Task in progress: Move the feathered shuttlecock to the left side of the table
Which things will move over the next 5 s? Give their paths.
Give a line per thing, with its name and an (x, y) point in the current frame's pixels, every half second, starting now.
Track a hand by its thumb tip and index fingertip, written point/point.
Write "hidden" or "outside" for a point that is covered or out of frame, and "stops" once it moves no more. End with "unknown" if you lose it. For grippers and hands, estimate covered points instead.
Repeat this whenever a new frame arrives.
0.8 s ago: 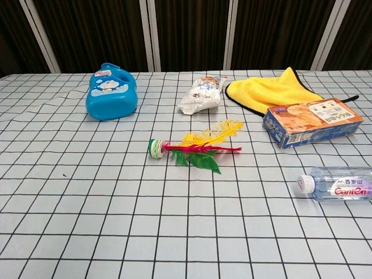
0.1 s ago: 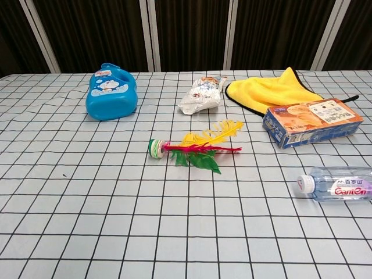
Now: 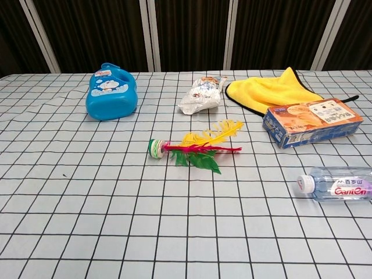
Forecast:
feathered shuttlecock: (196, 148) (196, 148) (196, 148) (196, 148) (196, 148) (196, 148) (198, 143) (163, 112) (126, 99) (91, 112) (73, 125)
five-fingered robot hand: outside outside (158, 139)/(174, 118) (192, 152)/(199, 137) (194, 150)/(197, 140) (196, 147)/(196, 144) (192, 131)/(193, 128) (150, 110)/(152, 105) (107, 104)/(108, 97) (71, 119)/(73, 112) (53, 134)/(58, 122)

